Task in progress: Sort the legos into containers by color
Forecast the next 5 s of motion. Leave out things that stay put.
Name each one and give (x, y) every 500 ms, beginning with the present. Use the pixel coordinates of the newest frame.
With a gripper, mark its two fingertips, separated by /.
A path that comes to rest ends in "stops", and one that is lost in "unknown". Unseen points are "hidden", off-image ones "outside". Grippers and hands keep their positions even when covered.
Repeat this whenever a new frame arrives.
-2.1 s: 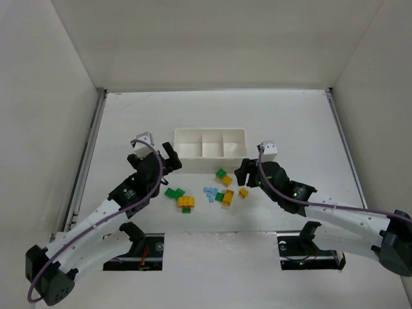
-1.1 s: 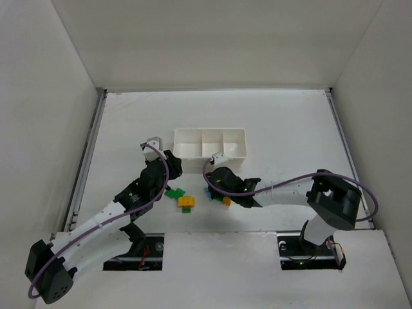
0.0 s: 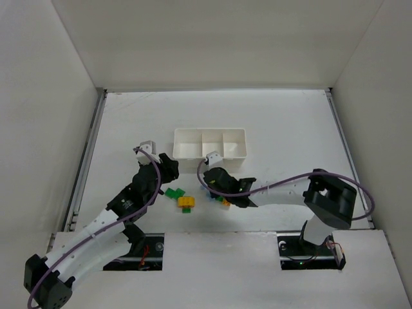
robot's left gripper: (166, 163)/(176, 161) (170, 166)/(181, 165) (170, 167)/(180, 166) (170, 168)/(180, 167) (170, 168)/(180, 167) (176, 172)/(185, 172) (191, 179)/(198, 180) (197, 181)/(204, 183) (200, 185)/(206, 187) (201, 180)/(205, 181) (189, 156)/(193, 156)
robot's right gripper: (209, 185)/(210, 184) (204, 181)/(211, 178) (204, 183)/(209, 181) (203, 181)/(209, 179) (206, 174)/(208, 173) (192, 141)/(194, 140) (200, 144)/(207, 143) (225, 163)/(232, 162) (229, 171)/(236, 170) (225, 179)/(231, 178) (210, 183)/(216, 182)

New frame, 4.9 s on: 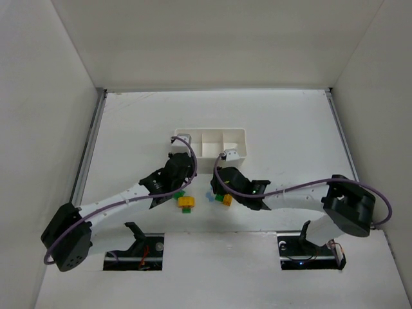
robot's left gripper: (190, 160)/(194, 160) (188, 146)/(192, 146) (188, 143)/(193, 143) (182, 142)/(192, 141) (175, 162)/(185, 162) (172, 164)/(182, 163) (168, 169)/(178, 168) (169, 175)/(180, 175) (168, 178)/(178, 177) (169, 175)/(179, 173) (170, 173)/(180, 170)
robot's right gripper: (212, 182)/(217, 180) (211, 189)/(218, 187) (211, 187)/(217, 186) (214, 185)/(216, 185) (210, 180)/(216, 178) (212, 183)/(218, 182) (213, 179)/(215, 178) (193, 142)/(195, 142) (190, 136)/(198, 135) (190, 206)/(200, 192) (184, 211)/(192, 197)

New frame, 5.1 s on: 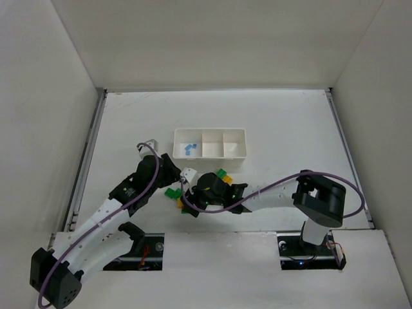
rounded yellow brick: (185, 202) (183, 201) (199, 175) (208, 164) (210, 160) (213, 156) (220, 145) (216, 147) (218, 154) stops
green rectangular brick: (185, 209) (182, 207) (195, 182) (203, 171) (205, 168) (204, 163) (197, 164) (196, 162) (209, 153) (230, 146) (232, 152)
robot's left gripper: (170, 174)/(179, 170) (170, 174)/(179, 171) (176, 169)/(184, 167) (194, 167)/(202, 165) (200, 164)/(204, 163) (200, 159)/(203, 159) (188, 162)/(191, 161) (189, 161)/(192, 160) (206, 149)/(209, 148) (228, 141)/(231, 141) (220, 140)/(229, 141)
robot's right gripper: (183, 209)/(189, 197) (183, 206)/(187, 200) (198, 180)/(203, 175) (207, 169)/(213, 166) (209, 166)/(214, 163) (213, 159)/(217, 157) (216, 143)/(221, 143) (213, 140)/(222, 141) (234, 139)/(237, 140) (245, 165)/(253, 166) (237, 191)/(249, 189)

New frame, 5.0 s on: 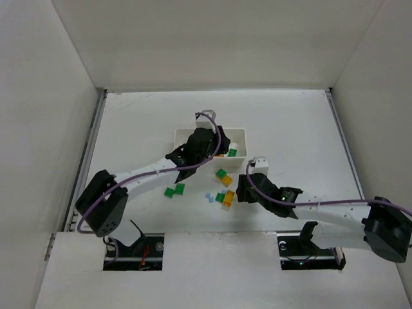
small yellow brick: hidden (243, 191) (215, 144) (206, 144) stops
long yellow brick: (228, 198) (228, 198) (228, 198) (228, 198) hidden hidden (227, 179) (210, 170) (212, 172) (209, 168) (207, 167)
green rectangular brick: (220, 197) (220, 197) (220, 197) (220, 197) hidden hidden hidden (215, 173) (216, 175) (214, 171) (215, 170)
robot's left gripper: (220, 140)/(229, 141) (203, 170)/(212, 172) (189, 177)/(198, 177) (202, 192)/(212, 194) (223, 196)/(233, 201) (228, 196)/(234, 200) (220, 170)/(227, 173) (208, 173)/(212, 171) (210, 173)/(212, 170) (208, 168)/(209, 164) (207, 169)/(207, 165)
robot's right gripper: (237, 191)/(249, 189) (241, 190)/(246, 189) (215, 146)/(220, 146) (216, 140)/(229, 139) (236, 157)/(249, 157) (241, 161)/(253, 162) (245, 164)/(252, 163) (218, 189)/(230, 177) (207, 183)/(219, 171) (205, 179)/(214, 170) (207, 178)/(212, 173)

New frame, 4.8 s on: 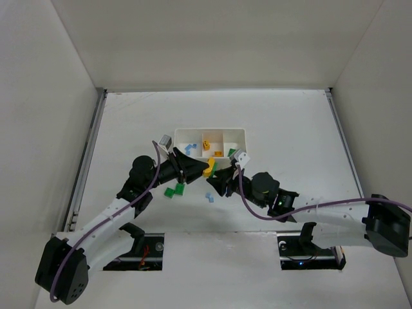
long yellow brick: (209, 167) (205, 165) (205, 165) (209, 150) (212, 145) (217, 143) (218, 145) stops
green rectangular brick: (213, 171) (217, 169) (228, 154) (233, 143) (228, 151) stops
robot's left gripper: (207, 168)/(208, 165) (204, 168)/(204, 164) (203, 167)/(204, 163) (207, 152)/(211, 149) (209, 146)/(215, 145) (211, 144)/(218, 144) (207, 144)/(216, 145) (203, 182)/(210, 184) (204, 199)/(213, 201) (205, 203)/(213, 204) (212, 199)/(217, 199)
robot's right gripper: (207, 178)/(212, 173) (212, 177)/(217, 172) (223, 161)/(230, 158) (230, 147)/(237, 146) (231, 145)/(241, 143) (230, 164)/(237, 161) (225, 187)/(232, 184) (227, 194)/(234, 191) (229, 191)/(231, 190) (233, 178)/(236, 177) (237, 173)/(239, 173)

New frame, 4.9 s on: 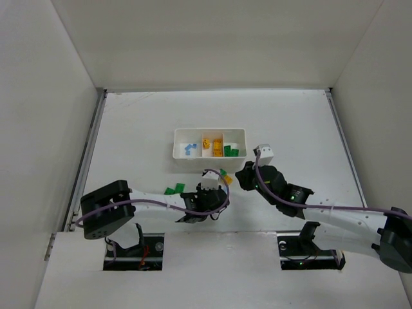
green square brick: (180, 189) (180, 189) hidden (180, 189) (180, 189) (180, 189) hidden hidden hidden (212, 167) hidden
robot's left gripper: (210, 200)/(217, 201) (212, 198)/(216, 199) (199, 186)/(202, 186) (178, 171)/(181, 170) (187, 150)/(191, 149) (181, 144)/(191, 142) (159, 169)/(170, 166) (153, 180)/(164, 175) (157, 185)/(169, 179) (163, 188)/(177, 184) (166, 186)/(178, 182)
robot's right gripper: (237, 173)/(239, 173) (237, 172)/(239, 171) (202, 151)/(204, 151) (189, 140)/(199, 137) (211, 159)/(216, 157) (192, 189)/(204, 183) (175, 198)/(189, 188) (173, 190)/(186, 183) (185, 189)/(192, 185) (203, 179)/(211, 176) (232, 144)/(241, 143)

